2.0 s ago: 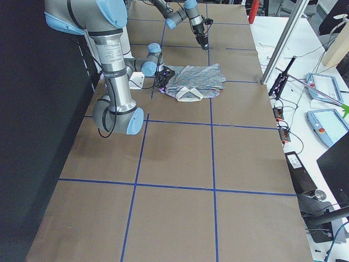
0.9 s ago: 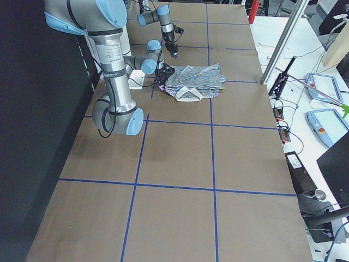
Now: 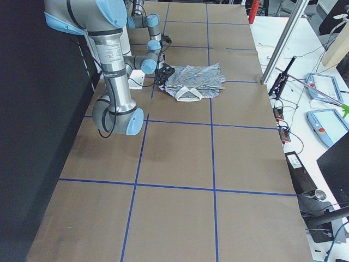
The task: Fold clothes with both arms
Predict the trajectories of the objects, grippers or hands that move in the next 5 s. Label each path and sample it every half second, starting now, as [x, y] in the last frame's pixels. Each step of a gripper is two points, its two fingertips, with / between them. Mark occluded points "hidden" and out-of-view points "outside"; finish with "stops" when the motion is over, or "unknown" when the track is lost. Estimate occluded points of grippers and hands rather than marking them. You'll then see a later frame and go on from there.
striped shirt: [194, 82] [194, 82] [194, 82] [194, 82] [193, 81] [193, 80] [192, 79] [194, 80] [197, 81] [200, 82] [201, 82]
robot's left gripper: [160, 64]/[163, 66] [161, 64]/[164, 66] [162, 65]/[164, 67] [163, 66]/[165, 68] [164, 64]/[164, 64] [159, 52]/[159, 52] [170, 49]/[170, 49] [189, 51]/[189, 51] [209, 56]/[210, 57] [215, 53]/[218, 54] [206, 60]/[206, 60]
robot's right gripper: [164, 88]/[164, 88] [164, 88]/[164, 88] [164, 88]/[164, 88] [164, 88]/[164, 88] [164, 88]/[164, 88] [161, 80]/[161, 80] [177, 71]/[176, 72] [198, 73]/[197, 73] [215, 80]/[214, 81] [229, 79]/[222, 86] [225, 79]/[217, 88]

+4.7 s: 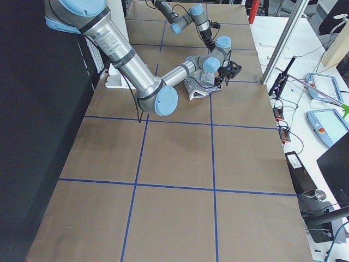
robot's left gripper: [212, 54]/[214, 55] [201, 65]/[201, 65] [199, 73]/[199, 73] [211, 72]/[211, 72] [222, 65]/[222, 65] [217, 57]/[217, 57] [212, 52]/[212, 52] [212, 51]/[212, 51] [212, 51]/[212, 51] [208, 49]/[208, 49] [206, 37]/[206, 37]
robot's right gripper: [228, 79]/[220, 88] [224, 77]/[216, 86] [223, 75]/[215, 85] [220, 78]/[212, 87] [217, 79]/[210, 88] [209, 75]/[202, 84] [206, 77]/[204, 79] [206, 80]/[206, 80] [219, 80]/[219, 80] [232, 87]/[232, 87] [234, 119]/[234, 119]

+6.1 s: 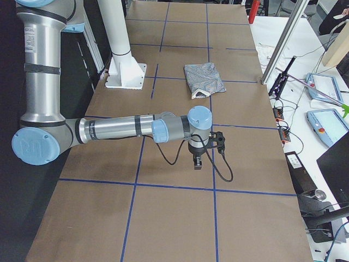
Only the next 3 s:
robot's left gripper: outside outside [185, 0]/[182, 4] [184, 3]/[181, 7] [185, 3]/[183, 7] outside/[185, 4] outside/[185, 1]
robot's right gripper: [196, 156]/[197, 167] [182, 161]/[183, 179] [169, 169]/[169, 188] [167, 169]/[168, 187] [172, 158]/[175, 176] [173, 153]/[177, 171] [173, 153]/[177, 170]

